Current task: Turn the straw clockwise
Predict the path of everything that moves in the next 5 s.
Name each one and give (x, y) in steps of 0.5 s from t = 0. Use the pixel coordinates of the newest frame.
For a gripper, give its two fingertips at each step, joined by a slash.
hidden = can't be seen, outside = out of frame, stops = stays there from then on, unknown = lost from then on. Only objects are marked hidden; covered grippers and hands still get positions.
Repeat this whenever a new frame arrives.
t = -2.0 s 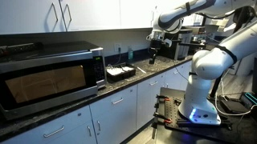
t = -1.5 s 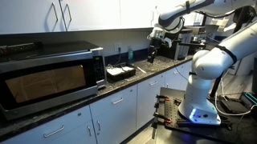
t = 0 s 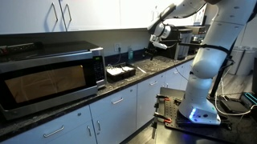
gripper: (151, 60)/(144, 59) (152, 62)/(145, 61) (152, 62)/(144, 61) (150, 62)/(142, 60) (150, 66)/(142, 65) (147, 67)/(140, 67) (144, 68)/(139, 68) (142, 69)/(140, 69) (142, 69)/(142, 69) stops

